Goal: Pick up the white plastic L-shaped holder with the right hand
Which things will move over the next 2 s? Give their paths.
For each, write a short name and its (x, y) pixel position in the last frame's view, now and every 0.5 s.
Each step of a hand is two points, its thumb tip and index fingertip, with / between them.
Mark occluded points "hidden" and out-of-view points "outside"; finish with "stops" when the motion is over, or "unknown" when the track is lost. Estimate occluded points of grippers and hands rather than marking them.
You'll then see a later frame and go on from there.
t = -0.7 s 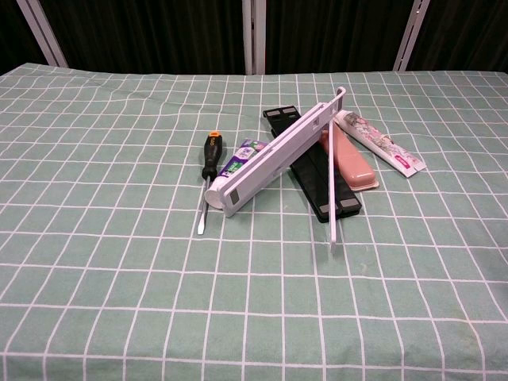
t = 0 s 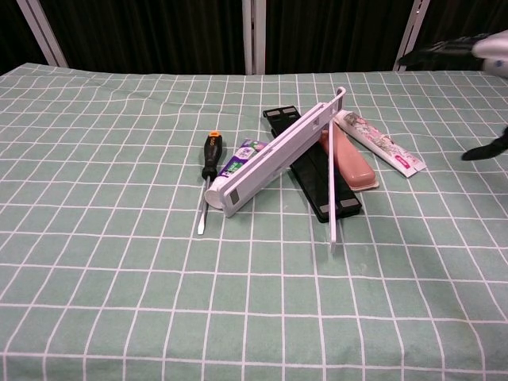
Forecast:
white plastic folding holder: (289, 159) (288, 159) (278, 164) (231, 139) (179, 90)
right robot hand: (462, 157)/(398, 62) (367, 176)/(290, 115) (321, 174)/(265, 134) (268, 135)/(240, 105) (222, 92)/(195, 54)

